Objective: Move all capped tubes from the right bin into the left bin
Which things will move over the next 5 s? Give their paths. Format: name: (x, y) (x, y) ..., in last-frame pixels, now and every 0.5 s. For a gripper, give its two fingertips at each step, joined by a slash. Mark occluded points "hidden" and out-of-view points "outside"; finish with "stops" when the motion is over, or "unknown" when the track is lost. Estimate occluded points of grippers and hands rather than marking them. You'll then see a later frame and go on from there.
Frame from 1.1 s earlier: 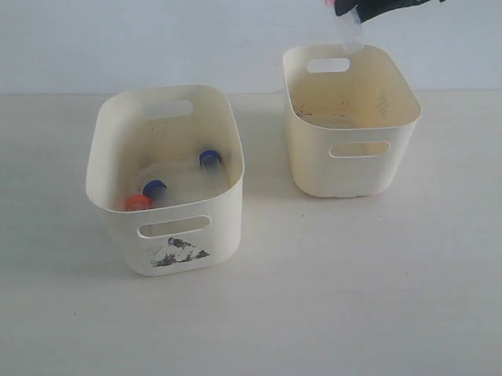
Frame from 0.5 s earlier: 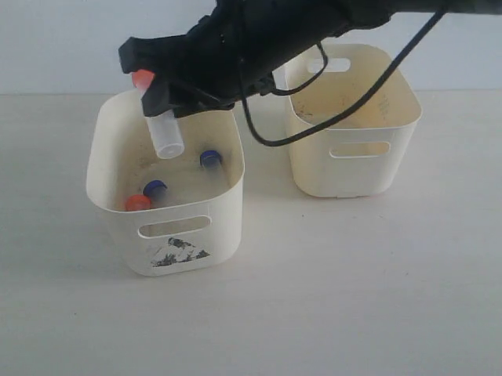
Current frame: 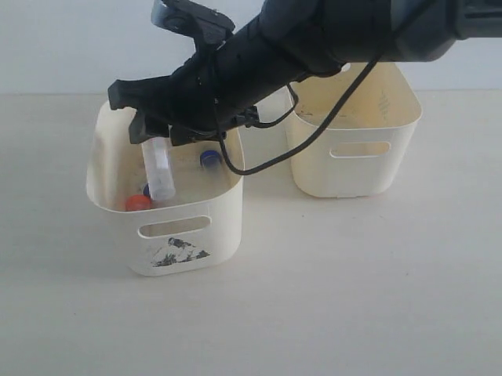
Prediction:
blue-capped clear tube: (162, 204) (190, 186) stops
robot's right gripper: (127, 134)/(167, 138) (143, 154)/(144, 155) (90, 151)/(93, 150) (359, 25)/(361, 25) outside outside outside outside outside outside outside

